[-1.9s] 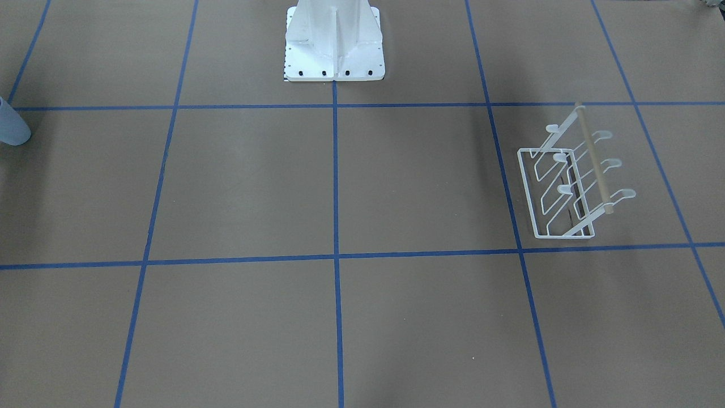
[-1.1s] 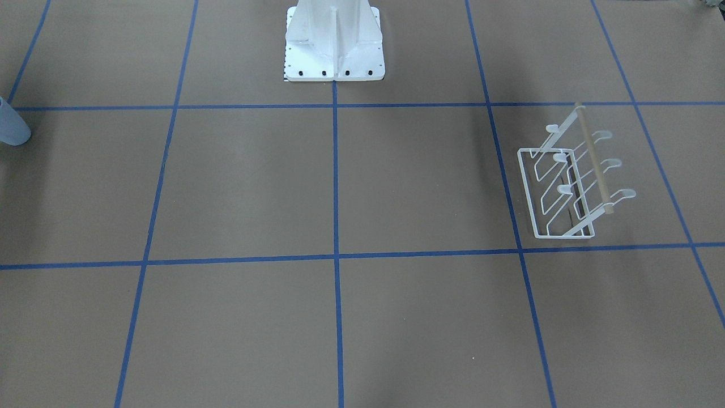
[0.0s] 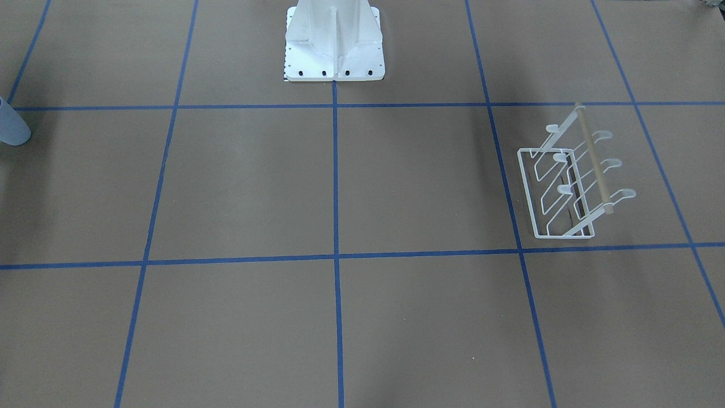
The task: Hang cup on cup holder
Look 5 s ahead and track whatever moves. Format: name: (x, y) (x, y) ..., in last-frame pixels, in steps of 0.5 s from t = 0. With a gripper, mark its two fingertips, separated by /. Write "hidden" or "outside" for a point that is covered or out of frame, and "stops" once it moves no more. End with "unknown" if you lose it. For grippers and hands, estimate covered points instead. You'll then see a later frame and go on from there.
light blue cup: (7, 122) (7, 122) (7, 122) (7, 122) (7, 122) (7, 122) (7, 122) (7, 118) (10, 115) (19, 118) (15, 164)
robot's left gripper: outside outside outside outside outside outside outside outside outside outside/(724, 129) outside/(696, 142)

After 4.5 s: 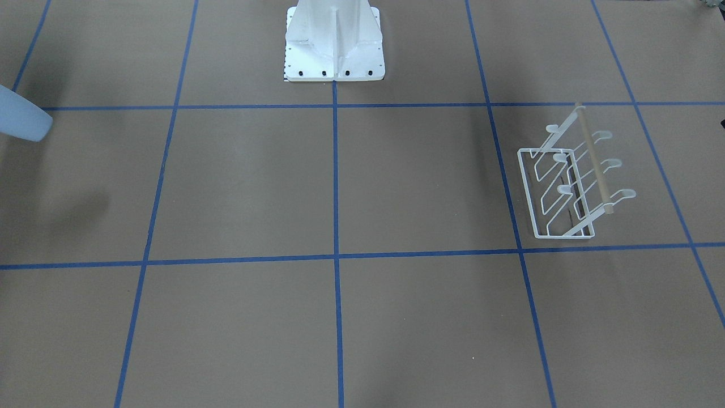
light blue cup: (19, 114) (15, 160) (11, 205) (22, 242) (84, 246) (129, 215) (160, 188) (184, 162) (229, 128) (274, 93) (310, 66)
robot's left gripper: outside outside/(699, 141) (719, 185)/(674, 166) (680, 204)/(634, 188) (626, 205)/(583, 190) (550, 191)/(513, 176) (511, 174)/(479, 160) (467, 154)/(440, 138) (418, 134)/(401, 116) (393, 112)/(386, 94) (377, 98)/(383, 81)
robot's right gripper: outside outside outside outside (52, 245)/(50, 246) (114, 214)/(113, 214) (142, 183)/(141, 183) (182, 141)/(181, 142) (235, 106)/(235, 107) (278, 82)/(277, 83) (292, 70)/(292, 71)

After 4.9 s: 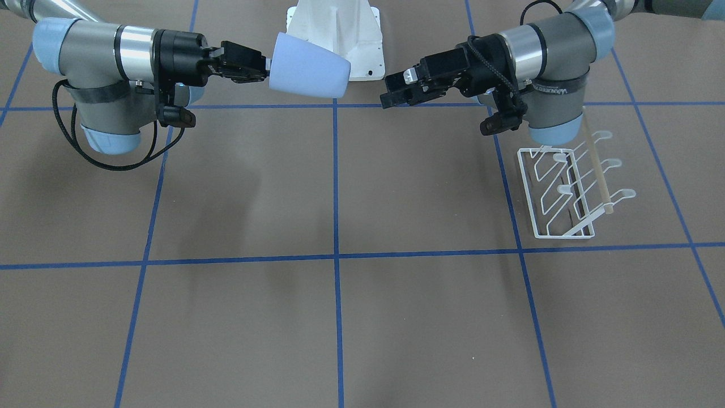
light blue cup: (308, 67) (316, 62) (324, 58) (333, 54) (333, 50) (333, 48) (333, 46) (344, 51) (415, 100) (505, 163) (555, 182)
robot's left gripper: (381, 102)/(385, 85) (365, 89)/(372, 73) (357, 82)/(362, 66) (355, 75)/(359, 59) (352, 67)/(356, 50) (350, 61)/(353, 45) (349, 58)/(353, 46) (355, 60)/(360, 45) (417, 101)/(423, 80) (519, 159)/(519, 139) (595, 190)/(577, 180)
robot's right gripper: (289, 71)/(289, 72) (299, 69)/(300, 70) (308, 65)/(308, 66) (314, 59)/(314, 59) (315, 55)/(315, 56) (314, 54)/(314, 54) (313, 48)/(314, 55) (283, 40)/(286, 67) (216, 68)/(221, 106) (122, 118)/(114, 155) (32, 167)/(3, 195)

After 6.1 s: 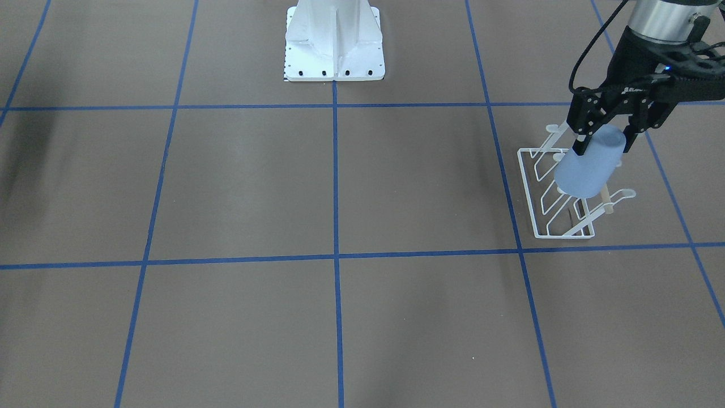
light blue cup: (589, 163) (582, 169) (576, 176) (569, 182) (565, 189) (562, 196) (553, 201) stops
robot's left gripper: (607, 156)/(569, 158) (593, 166)/(557, 168) (594, 170)/(558, 171) (595, 174)/(560, 176) (594, 186)/(560, 188) (589, 193)/(556, 195) (589, 189)/(549, 191) (599, 178)/(553, 176) (701, 176)/(649, 167) outside outside

